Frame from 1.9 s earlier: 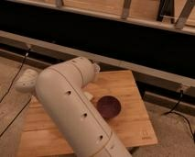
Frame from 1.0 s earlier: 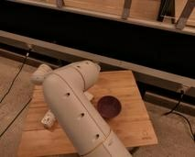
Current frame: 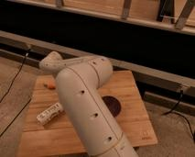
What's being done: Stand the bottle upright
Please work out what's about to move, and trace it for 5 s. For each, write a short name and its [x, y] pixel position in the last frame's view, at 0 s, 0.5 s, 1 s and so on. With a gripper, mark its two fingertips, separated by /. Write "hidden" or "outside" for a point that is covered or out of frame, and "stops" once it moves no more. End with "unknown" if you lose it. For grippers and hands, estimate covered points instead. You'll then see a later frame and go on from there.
robot's right gripper: [63, 95]/[79, 89] [56, 91]/[75, 92] [51, 89]/[69, 98] [51, 89]/[68, 98] [51, 89]/[68, 98] [51, 89]/[68, 98] [51, 89]/[68, 98] [53, 89]/[69, 99] [45, 99]/[64, 106] [42, 103]/[62, 109] [40, 106]/[60, 112]

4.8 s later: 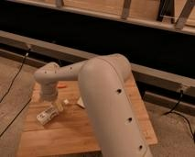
clear bottle with white label: [52, 112] [52, 112] [52, 111] [51, 110] [51, 110] [51, 110] [51, 110] [50, 110] [49, 109] [49, 108] [50, 104]
robot's right gripper: [40, 106]/[60, 111] [40, 106]/[60, 111] [39, 108]/[59, 114] [43, 110]/[62, 115] [43, 109]/[63, 113] [41, 108]/[62, 111] [39, 110]/[59, 112] [41, 110]/[54, 112] [48, 111]/[51, 111] [52, 110]/[53, 110] [52, 106]/[53, 106]

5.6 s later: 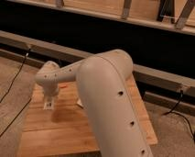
clear bottle with white label: [51, 97] [59, 97] [60, 95] [56, 93] [52, 92] [51, 90] [50, 89] [50, 91] [48, 94] [47, 96] [45, 96]
robot's right gripper: [53, 100]/[54, 100] [61, 98]/[62, 98] [65, 97]/[66, 96] [59, 94]/[60, 94] [54, 93]/[55, 93] [53, 90]/[54, 90] [53, 90]/[53, 89] [53, 93]/[54, 93] [52, 96]/[52, 95] [49, 95]/[49, 95] [49, 97]/[50, 97]

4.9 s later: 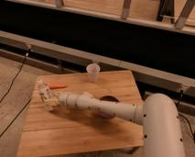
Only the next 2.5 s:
clear bottle with white label: [46, 95] [43, 98] [42, 100] stops
robot's right gripper: [49, 97]/[50, 96] [47, 100]/[48, 99] [45, 102]/[46, 101] [45, 102]/[45, 101] stops

